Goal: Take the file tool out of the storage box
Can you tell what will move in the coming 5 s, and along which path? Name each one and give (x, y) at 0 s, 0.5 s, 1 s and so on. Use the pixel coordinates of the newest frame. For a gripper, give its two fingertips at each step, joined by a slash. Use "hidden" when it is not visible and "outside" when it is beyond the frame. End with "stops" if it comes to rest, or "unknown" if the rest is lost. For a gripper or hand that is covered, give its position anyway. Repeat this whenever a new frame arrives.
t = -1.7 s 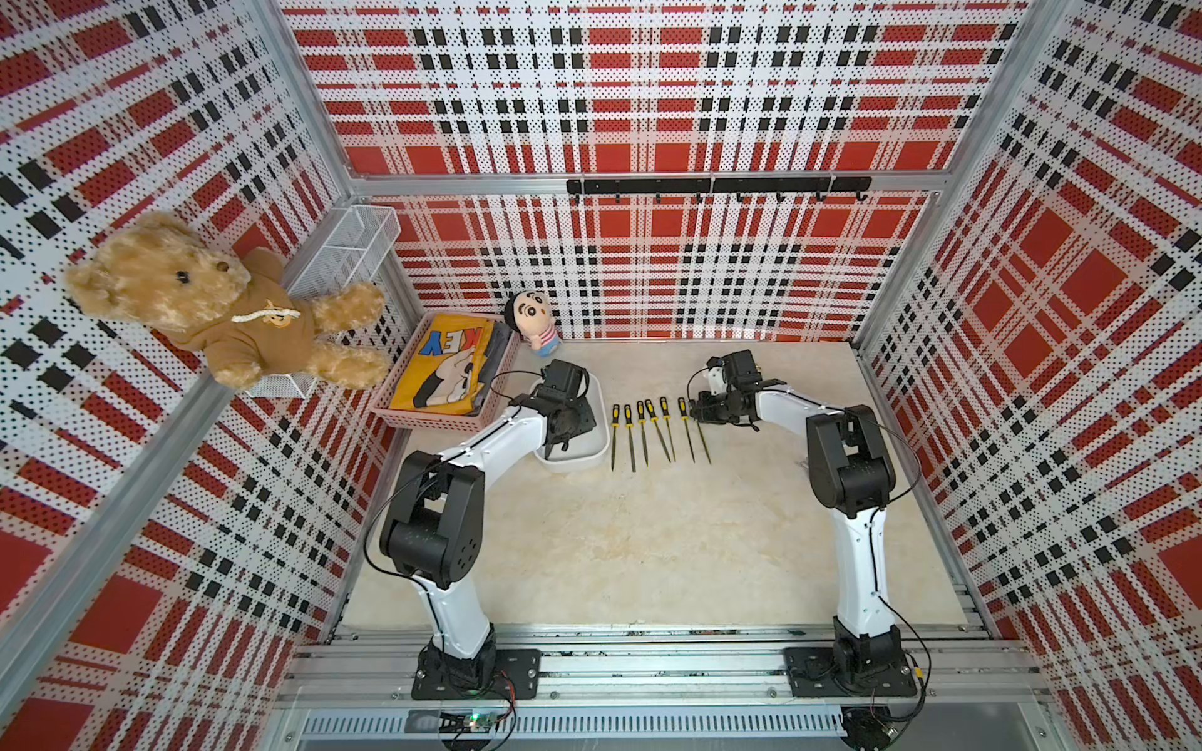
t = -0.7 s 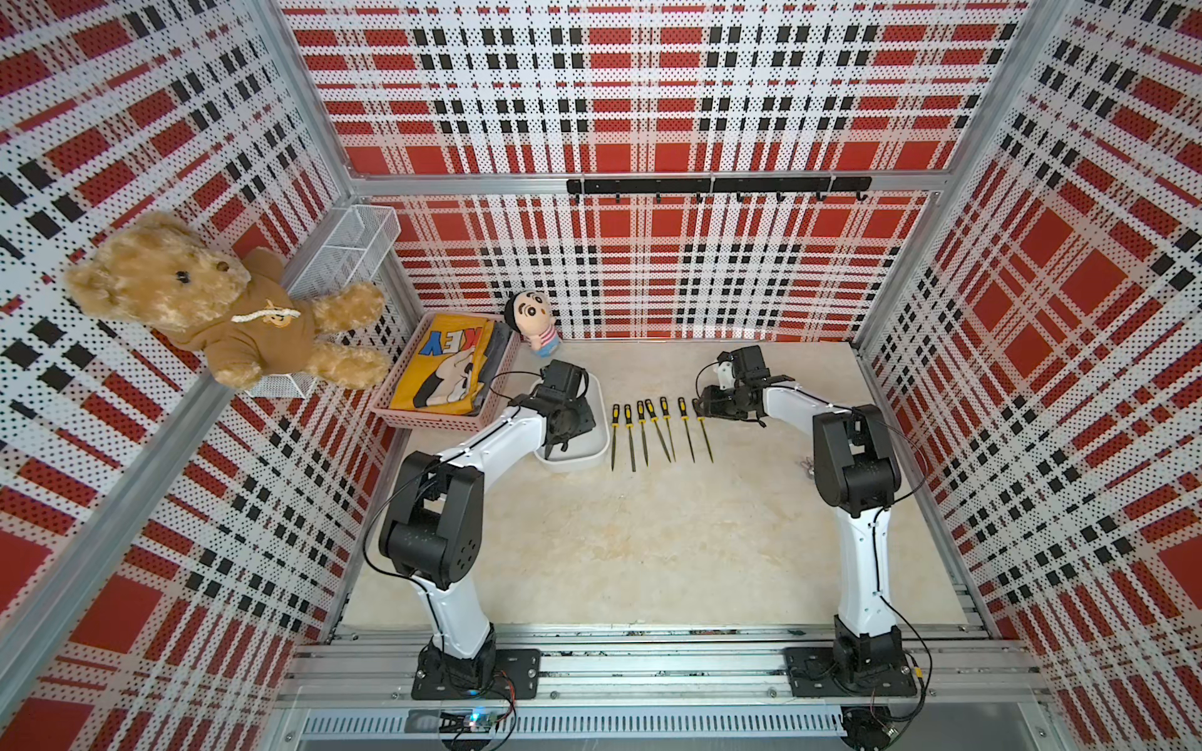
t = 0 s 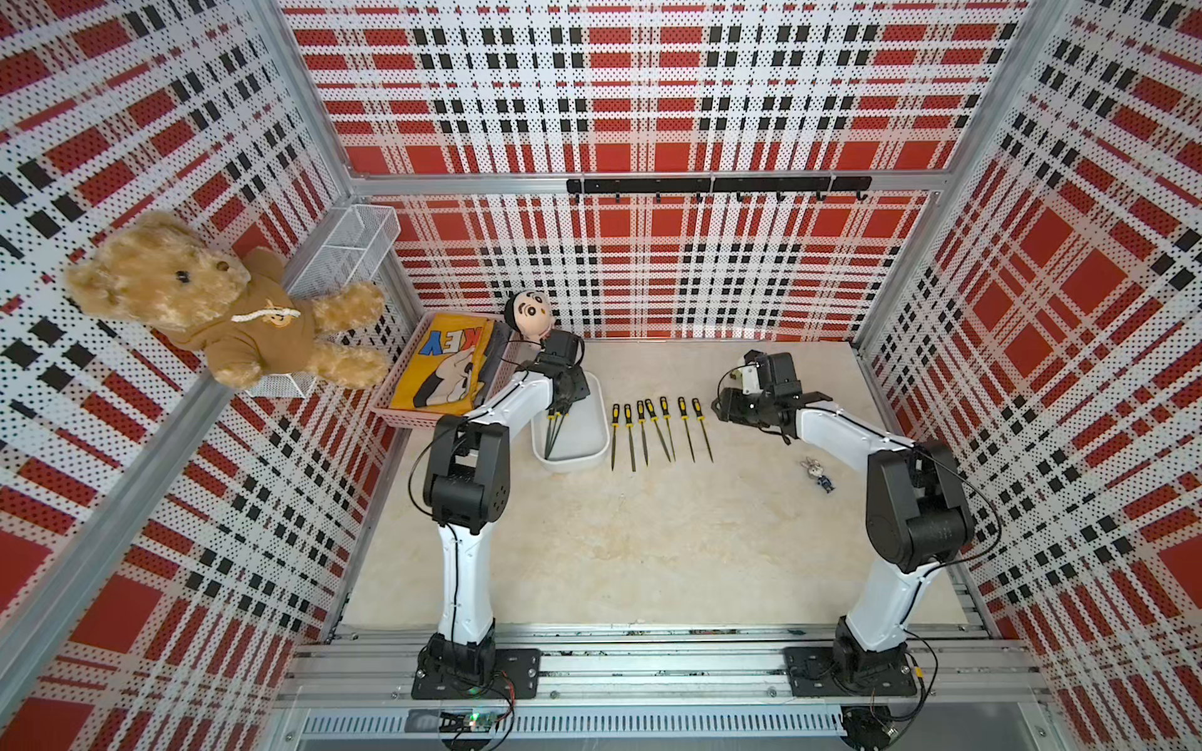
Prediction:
thin file with yellow-black handle: (560, 426) (565, 426) (571, 426) (597, 394) (667, 404) (681, 455) (648, 501) (632, 528) (622, 526) stops
robot's left gripper: (564, 394)/(576, 390) (564, 401)/(577, 399) (568, 405)/(570, 405) (575, 373)/(580, 372) (684, 370)/(689, 369) (689, 435)/(694, 434) (646, 475)/(651, 475) (625, 501)/(631, 500) (613, 499)/(619, 499) (608, 498)/(625, 497) (616, 403)/(634, 399)
robot's right gripper: (712, 406)/(732, 410) (719, 426)/(740, 430) (719, 428)/(740, 432) (724, 413)/(745, 417) (743, 397)/(765, 402) (748, 417)/(770, 422) (746, 420)/(768, 425) stops

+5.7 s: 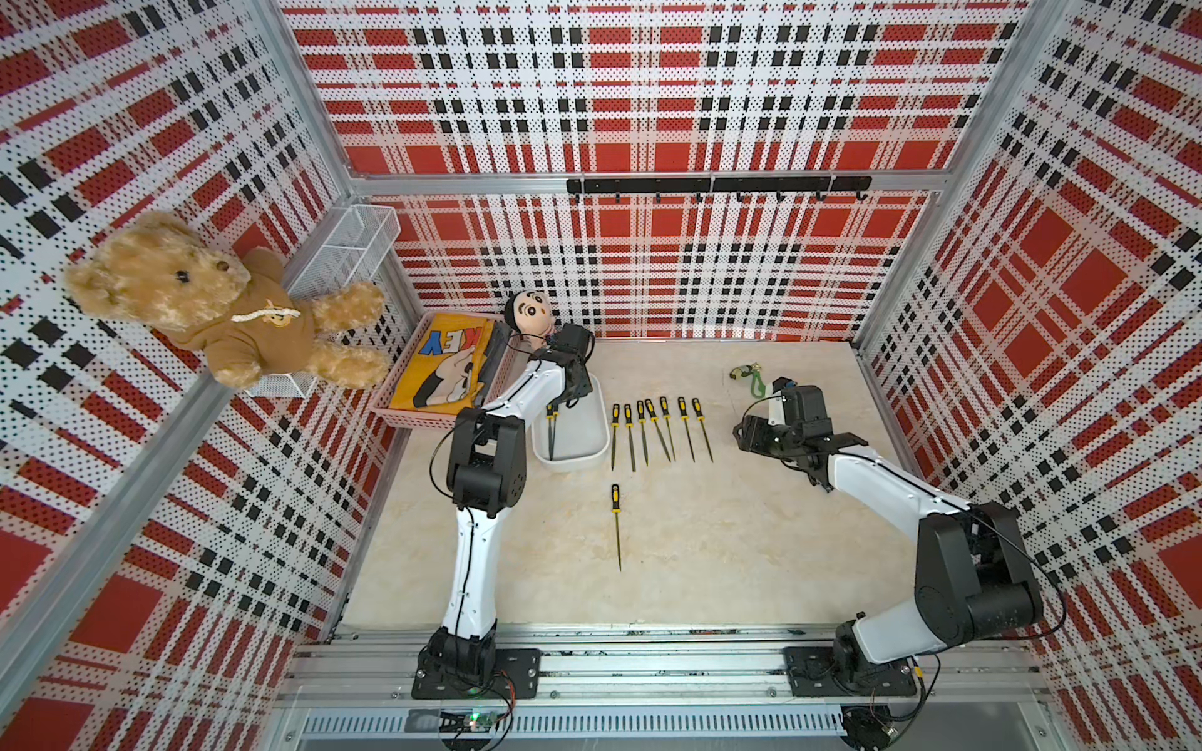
flat file with yellow-black handle: (554, 426) (554, 426) (560, 426) (560, 426) (578, 425) (579, 426) (595, 428) (616, 431) (637, 434) (649, 437) (657, 439)
robot's left gripper: (560, 393)/(574, 389) (546, 404)/(560, 400) (550, 402)/(561, 398) (555, 402)/(567, 399) (573, 404)/(579, 403) (572, 410)/(575, 409) (578, 382)/(584, 381) (647, 396)/(652, 397) (651, 391)/(656, 392) (660, 397)/(665, 399) (648, 394)/(668, 399)
robot's right gripper: (734, 432)/(758, 437) (734, 437)/(758, 443) (733, 434)/(758, 439) (732, 435)/(756, 441) (731, 435)/(756, 441) (731, 435)/(756, 442) (711, 415)/(738, 419) (674, 359)/(696, 362) (651, 373)/(670, 377) (650, 384)/(660, 386) (662, 384)/(667, 385)

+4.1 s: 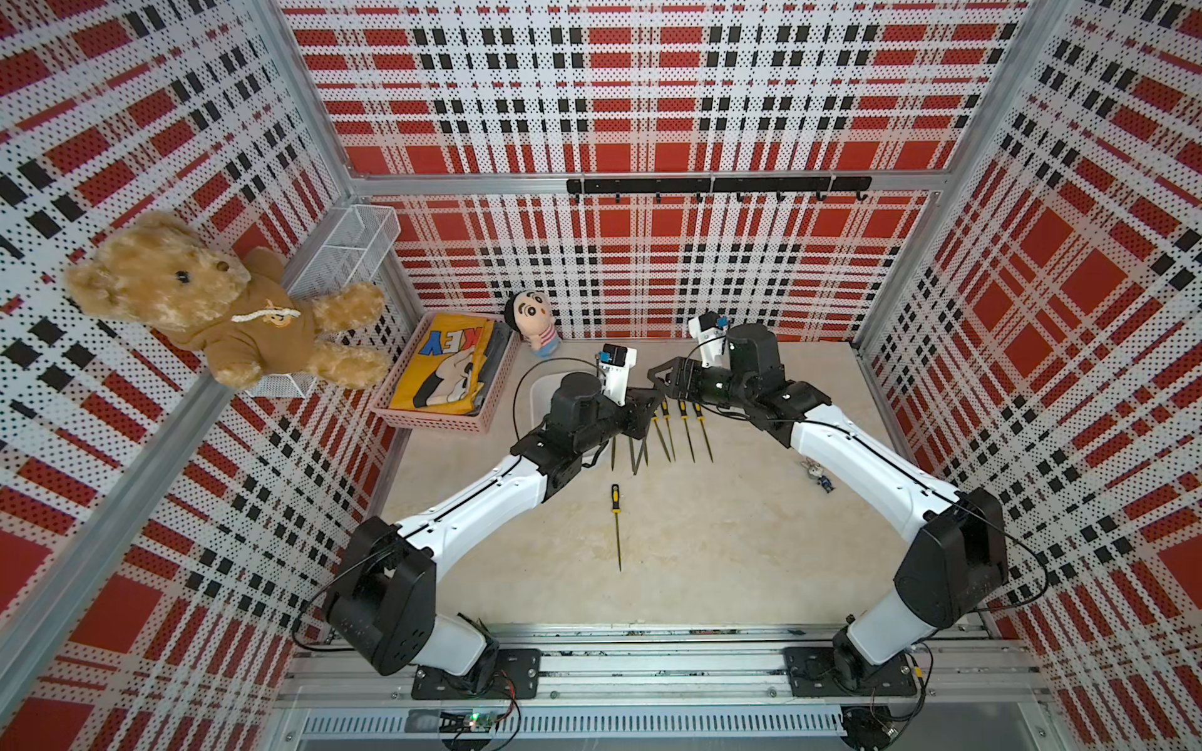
flat file with yellow-black handle: (642, 436) (651, 438) (660, 442) (667, 480) (648, 503) (641, 520) stops
robot's left gripper: (657, 394)/(662, 395) (659, 397)/(665, 399) (638, 391)/(666, 395) (585, 380)/(616, 377) (579, 398)/(610, 395) (580, 399)/(611, 396) (580, 406)/(610, 402) (576, 406)/(607, 399) (559, 399)/(582, 391) (534, 402)/(557, 394) (542, 412)/(555, 409)
robot's right gripper: (648, 375)/(666, 379) (651, 384)/(660, 386) (671, 382)/(677, 383) (668, 434)/(675, 435) (637, 454)/(645, 454) (628, 481)/(635, 481) (632, 484)/(639, 484) (631, 479)/(649, 481) (669, 433)/(688, 437) (670, 446)/(689, 449) (670, 446)/(689, 449)

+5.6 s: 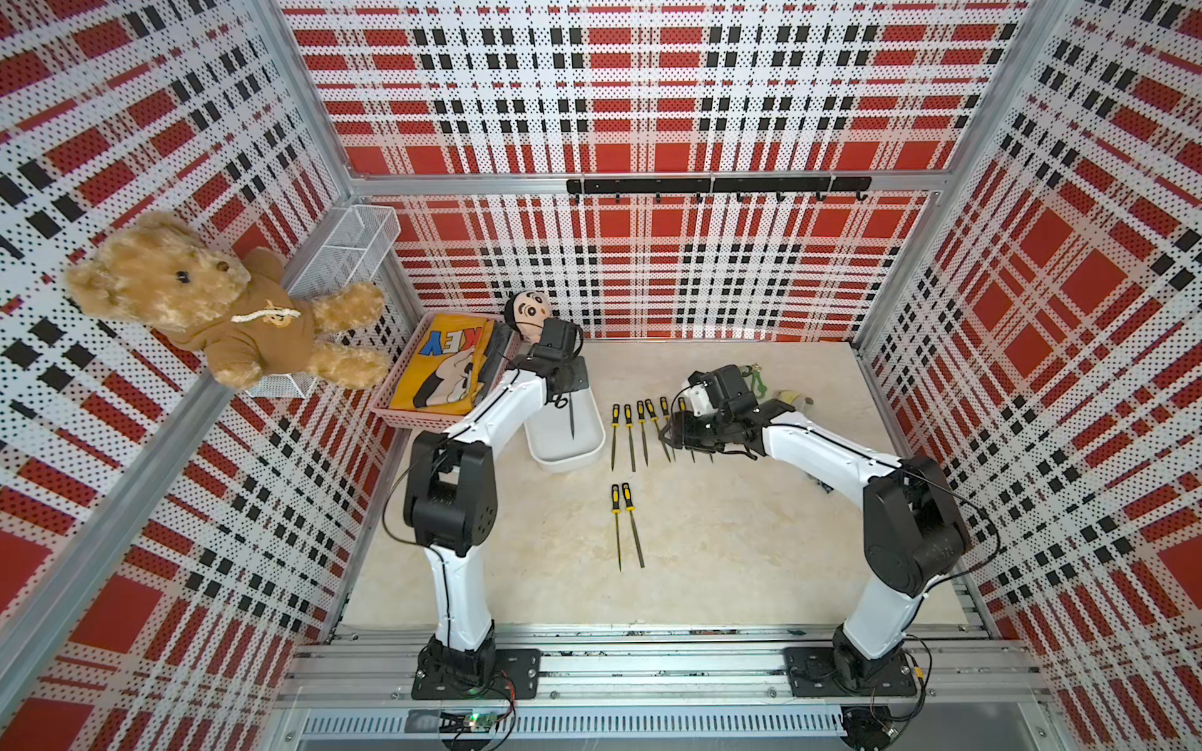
flat file with yellow-black handle: (571, 407) (633, 424) (633, 428) (630, 430) (629, 432) (635, 427) (666, 438) (697, 477) (675, 510) (660, 522) (657, 524)
robot's left gripper: (567, 378)/(572, 377) (637, 395)/(641, 395) (636, 389)/(639, 389) (637, 397)/(639, 397) (638, 396)/(640, 397) (638, 396)/(640, 397) (624, 384)/(645, 377) (571, 365)/(608, 354) (561, 397)/(601, 387) (560, 404)/(601, 393) (543, 410)/(585, 397)
robot's right gripper: (661, 436)/(680, 439) (649, 391)/(657, 390) (652, 385)/(656, 385) (645, 389)/(647, 389) (631, 384)/(633, 384) (631, 383)/(633, 383) (676, 389)/(683, 390) (696, 437)/(704, 438) (659, 476)/(667, 475) (652, 488)/(660, 489) (643, 479)/(664, 481)

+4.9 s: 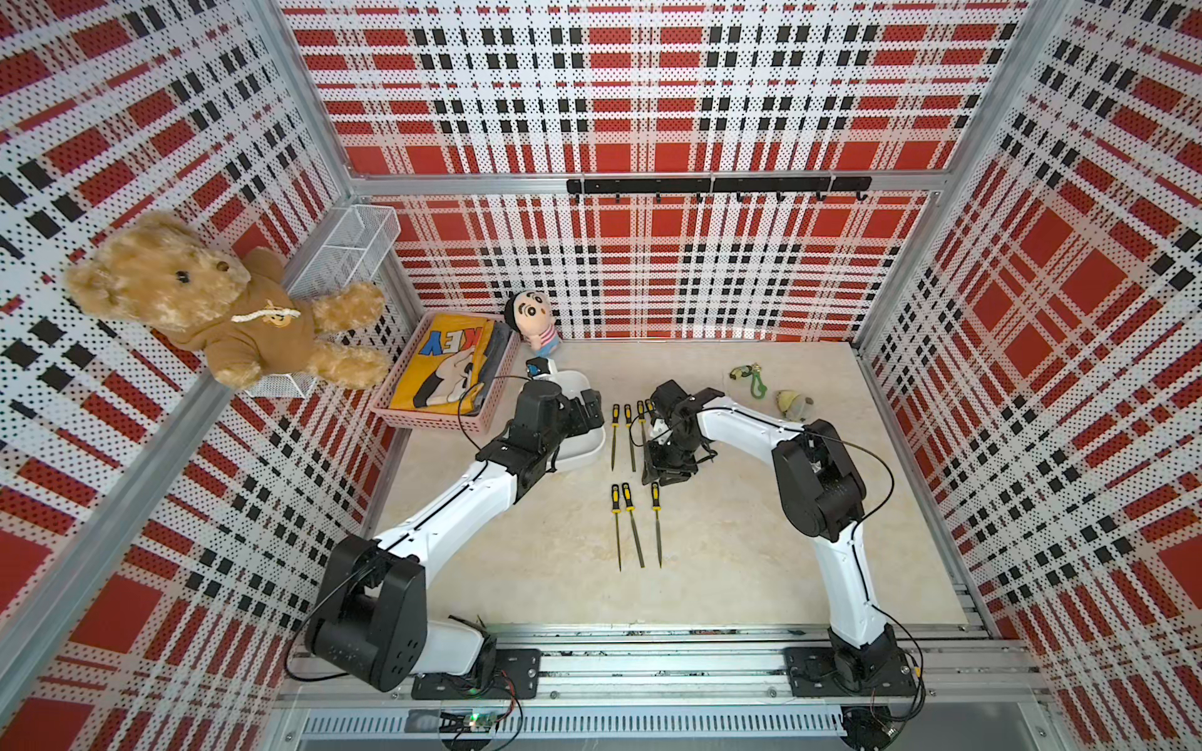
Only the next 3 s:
robot's left gripper: (555, 407)/(597, 395) (435, 444)/(479, 418) (447, 455)/(491, 437) (461, 448)/(507, 438) stops
robot's right gripper: (643, 483)/(661, 484) (688, 416)/(725, 423) (778, 401)/(827, 410) (816, 436)/(869, 449) (809, 445)/(858, 456) (799, 441)/(846, 448) (786, 433)/(833, 435)

